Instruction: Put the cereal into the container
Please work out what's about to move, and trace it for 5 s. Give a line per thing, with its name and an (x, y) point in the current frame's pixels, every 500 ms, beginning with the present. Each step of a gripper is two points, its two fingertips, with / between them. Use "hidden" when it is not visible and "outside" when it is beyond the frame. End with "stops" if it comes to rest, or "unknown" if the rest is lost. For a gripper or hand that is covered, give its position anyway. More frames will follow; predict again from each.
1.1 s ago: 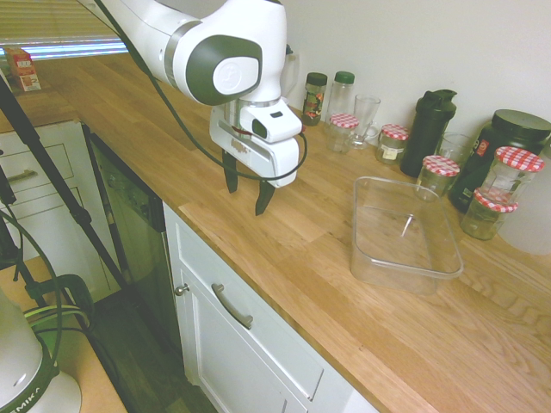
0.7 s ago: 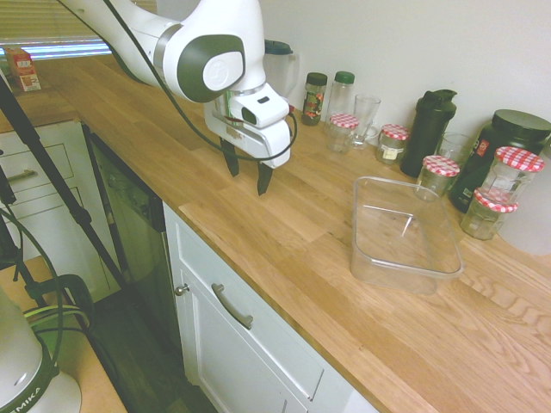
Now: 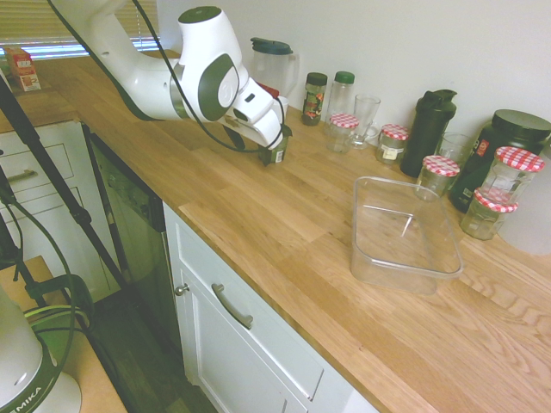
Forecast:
small green cereal box: (274, 144) (274, 143) (274, 142) (273, 141) (272, 140) (278, 134) (307, 121) (350, 140) (379, 180) (392, 210) (398, 227)
gripper: (266, 161)/(242, 148) (274, 156)/(251, 143) (275, 150)/(253, 139) (278, 151)/(255, 140) (277, 153)/(254, 142) (278, 149)/(260, 141) (313, 127)/(294, 118) (361, 147)/(340, 133) (387, 199)/(366, 180) (399, 235)/(379, 213) (390, 247)/(373, 225)

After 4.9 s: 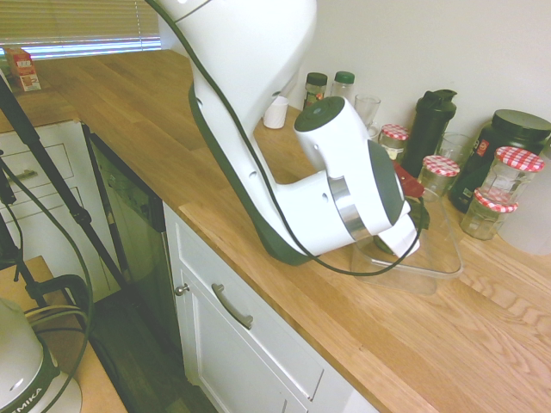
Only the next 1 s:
clear plastic container: (404, 234) (398, 231) (393, 230)
gripper: (393, 247)/(375, 225) (386, 245)/(369, 223) (410, 220)/(389, 193)

